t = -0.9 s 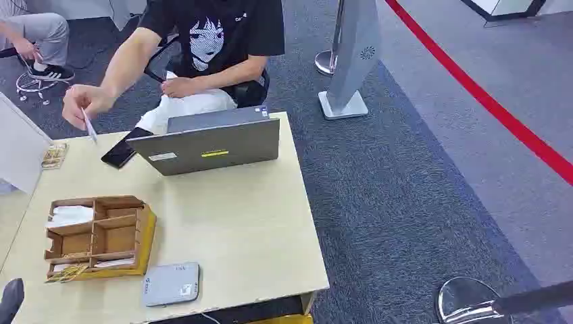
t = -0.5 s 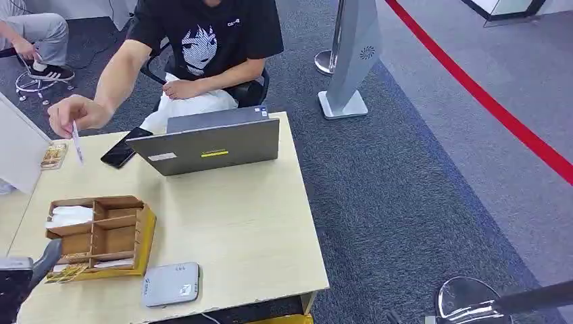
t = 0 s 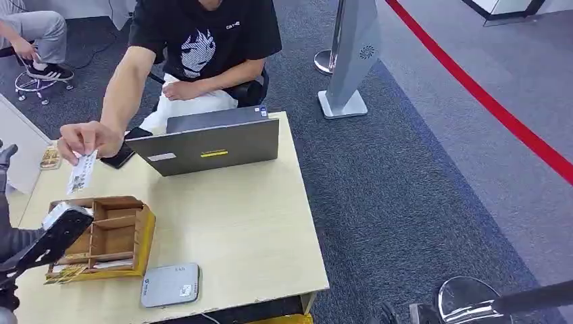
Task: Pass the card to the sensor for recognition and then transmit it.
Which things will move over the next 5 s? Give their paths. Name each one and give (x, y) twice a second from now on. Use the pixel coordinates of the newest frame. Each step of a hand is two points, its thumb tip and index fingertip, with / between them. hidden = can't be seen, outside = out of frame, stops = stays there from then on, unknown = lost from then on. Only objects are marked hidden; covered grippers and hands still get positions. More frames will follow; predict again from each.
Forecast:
white ID card: (81, 172) (75, 190) (68, 208) (84, 237) (133, 280) (148, 280) (119, 215) (80, 185) (75, 162) (88, 155) (95, 154)
left robot hand: (52, 229)/(13, 147) (56, 229)/(31, 173) (60, 229)/(49, 199) (81, 245)/(79, 232) (128, 286)/(128, 275) (145, 284)/(146, 272) (115, 220)/(115, 208) (77, 193)/(76, 180) (86, 239)/(68, 189) (68, 287)/(63, 228) (56, 301)/(59, 243)
right robot hand: (384, 304)/(394, 310) (378, 307)/(390, 305) (372, 309)/(387, 300) (367, 311)/(382, 297) (361, 312)/(375, 298) (356, 315)/(370, 296) (353, 316)/(366, 296) (352, 317)/(363, 298) (355, 320)/(367, 305) (367, 322)/(378, 310) (371, 323)/(381, 310)
human hand on the left: (90, 150)/(76, 162) (69, 124)/(58, 128) (48, 97)/(40, 93) (40, 67)/(34, 61) (52, 31)/(46, 33) (44, 33)/(41, 38) (86, 125)/(74, 139) (78, 166)/(64, 169) (74, 149)/(64, 152) (113, 118)/(106, 124) (136, 106)/(129, 111)

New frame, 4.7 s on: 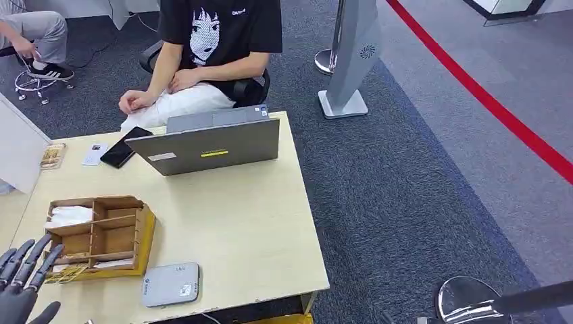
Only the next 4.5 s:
thin golden card: (68, 273) (68, 273) (68, 273) (68, 273) (66, 270) (73, 221) (51, 170) (45, 155) (47, 153) (49, 158)
left robot hand: (57, 304)/(61, 246) (56, 299)/(58, 241) (54, 293)/(54, 236) (65, 289)/(64, 234) (61, 273)/(64, 263) (69, 226)/(70, 218) (49, 173)/(48, 164) (49, 166)/(29, 147) (61, 175)/(9, 142) outside
right robot hand: (372, 323)/(382, 311) (370, 323)/(380, 309) (368, 322)/(378, 307) (365, 321)/(375, 304) (365, 322)/(375, 306) (364, 322)/(373, 307) (358, 323)/(369, 310) (359, 323)/(369, 312) (364, 323)/(373, 314) outside
human hand on the left: (132, 106)/(126, 112) (138, 106)/(131, 111) (145, 106)/(136, 109) (146, 106)/(137, 109) (146, 106)/(137, 109) (115, 86)/(111, 89) (57, 120)/(62, 136) (36, 141)/(39, 153) (41, 141)/(34, 141) (45, 159)/(36, 158)

